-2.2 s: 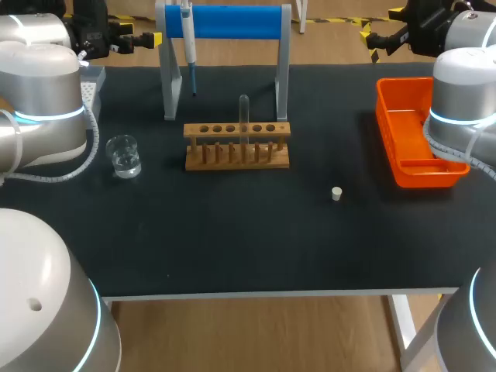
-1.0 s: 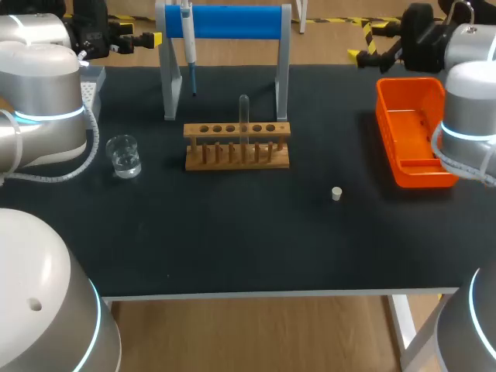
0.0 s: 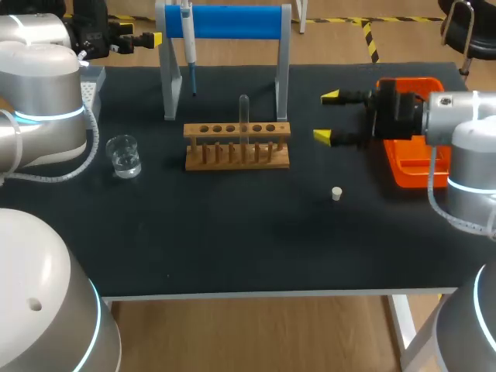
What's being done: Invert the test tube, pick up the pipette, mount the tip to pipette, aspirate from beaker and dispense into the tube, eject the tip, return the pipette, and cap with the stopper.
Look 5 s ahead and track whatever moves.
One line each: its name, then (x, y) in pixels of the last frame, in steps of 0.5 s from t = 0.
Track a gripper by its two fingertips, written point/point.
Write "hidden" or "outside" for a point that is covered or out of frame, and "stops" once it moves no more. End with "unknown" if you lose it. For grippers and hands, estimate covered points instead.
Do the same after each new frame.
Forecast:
robot's left gripper: (134, 27)/(159, 35) (136, 28)/(161, 36) (158, 65)/(179, 82) (161, 102)/(178, 125) (164, 105)/(179, 129) stops
robot's right gripper: (312, 132)/(318, 102) (312, 134)/(318, 104) (312, 134)/(318, 104) (312, 134)/(318, 104) (312, 134)/(318, 104) (312, 134)/(318, 104) (298, 130)/(303, 99) (267, 121)/(267, 94) (249, 128)/(247, 101) (239, 126)/(238, 105) (233, 117)/(232, 106)

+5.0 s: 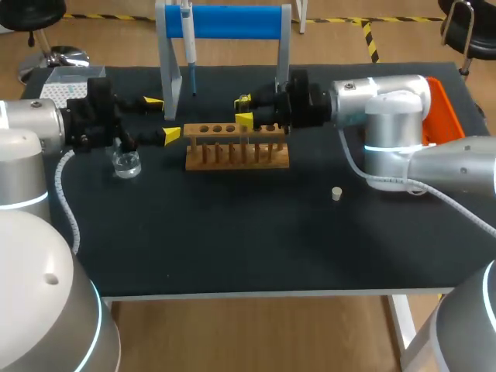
clear glass test tube: (244, 126) (244, 126) (244, 125) (244, 121) (243, 116) (244, 110) (244, 107) (246, 105) (249, 105) (252, 111) (257, 121)
robot's right gripper: (233, 117)/(232, 106) (232, 117)/(232, 110) (232, 114)/(231, 108) (232, 109)/(232, 103) (232, 104)/(231, 98) (233, 97)/(232, 91) (232, 93)/(232, 87) (233, 89)/(233, 83) (237, 87)/(237, 81) (237, 87)/(237, 81) (244, 93)/(245, 91)

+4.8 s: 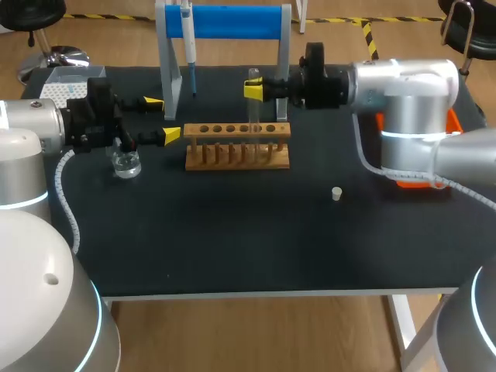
clear glass test tube: (254, 115) (260, 130) (263, 140) (264, 136) (265, 133) stops
robot's left gripper: (164, 105)/(179, 129) (164, 105)/(179, 129) (164, 105)/(179, 129) (164, 105)/(179, 129) (164, 105)/(179, 129) (164, 105)/(179, 129) (170, 89)/(184, 121) (180, 88)/(189, 131) (182, 89)/(185, 134) (209, 100)/(210, 139) (246, 112)/(245, 151)
robot's right gripper: (241, 90)/(242, 87) (247, 99)/(248, 100) (249, 110)/(250, 114) (249, 102)/(249, 108) stops

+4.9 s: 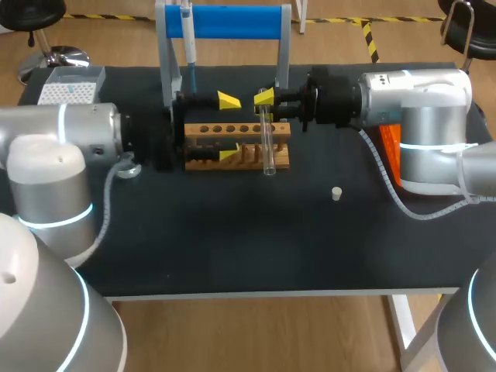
robot's left gripper: (241, 108)/(239, 147) (260, 126)/(259, 163) (273, 128)/(267, 162) (272, 127)/(267, 162) (272, 127)/(266, 162) (274, 128)/(269, 160) (277, 131)/(271, 162) (278, 129)/(273, 159) (280, 137)/(277, 152) (280, 139)/(277, 153) (278, 143)/(277, 150)

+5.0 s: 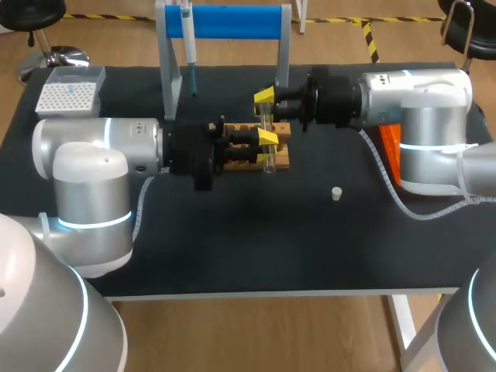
clear glass test tube: (267, 131) (267, 131) (267, 131) (267, 131) (267, 131) (267, 131) (267, 131) (267, 131) (267, 131) (264, 129) (257, 126)
robot's right gripper: (252, 100)/(252, 109) (252, 89)/(252, 120) (266, 86)/(266, 110) (301, 102)/(304, 109) (293, 127)/(300, 116) (280, 142)/(290, 122) (274, 145)/(285, 125) (270, 151)/(282, 130) stops

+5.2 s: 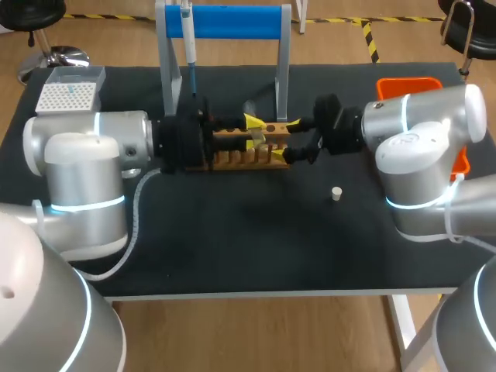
clear glass test tube: (254, 124) (255, 114) (256, 105) (253, 104) (241, 96) (240, 94) (240, 95) stops
robot's left gripper: (265, 128)/(265, 137) (264, 104)/(265, 114) (266, 97)/(266, 107) (265, 97)/(266, 107) (249, 81)/(251, 89) (249, 74)/(251, 81) (247, 74)/(249, 81) (249, 75)/(251, 81) stops

